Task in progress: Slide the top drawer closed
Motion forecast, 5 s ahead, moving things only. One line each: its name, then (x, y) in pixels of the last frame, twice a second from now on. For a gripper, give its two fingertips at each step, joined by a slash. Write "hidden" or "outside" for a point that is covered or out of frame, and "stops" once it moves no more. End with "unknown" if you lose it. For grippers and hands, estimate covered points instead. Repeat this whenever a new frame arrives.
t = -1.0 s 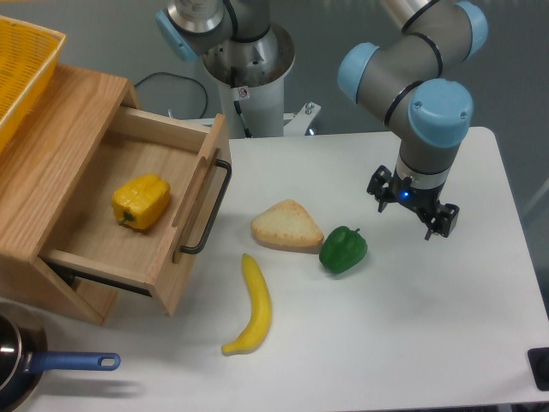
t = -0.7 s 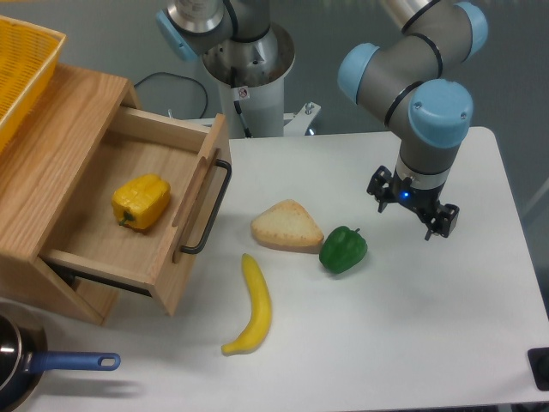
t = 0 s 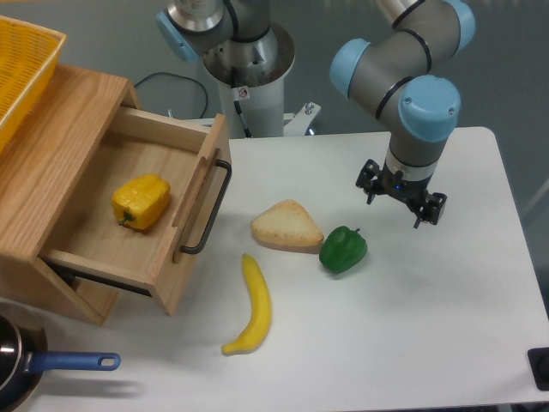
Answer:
wooden top drawer with black handle: (140, 208) (140, 208) (140, 208) (140, 208) (140, 208) (140, 208) (140, 208) (126, 204) (102, 198) (78, 191) (63, 187)
yellow bell pepper: (141, 202) (141, 202) (141, 202) (141, 202) (141, 202) (141, 202) (141, 202) (128, 198) (105, 192) (82, 185) hidden
gripper: (415, 221)/(373, 200) (395, 219)/(367, 210) (354, 227)/(352, 227) (335, 230)/(335, 230) (308, 235)/(308, 235) (255, 235)/(255, 235) (223, 228)/(223, 228) (206, 224)/(206, 224) (180, 221)/(180, 221) (152, 218)/(152, 218) (133, 209)/(133, 209)

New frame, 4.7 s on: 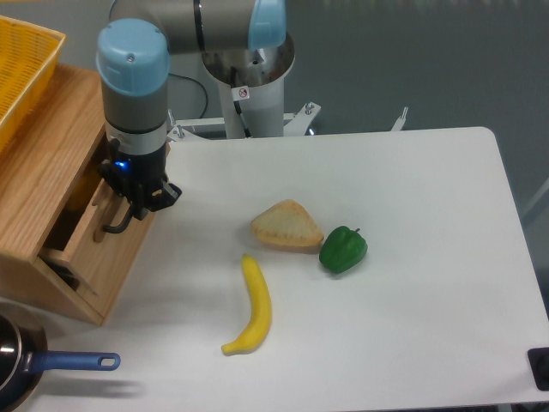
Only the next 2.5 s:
wooden top drawer with black handle: (68, 188) (59, 186) (51, 183) (42, 181) stops
gripper: (142, 215)/(142, 215) (125, 207)/(125, 207) (116, 205)/(116, 205) (114, 206)/(114, 206) (210, 233)/(191, 226) (332, 236)/(293, 224)

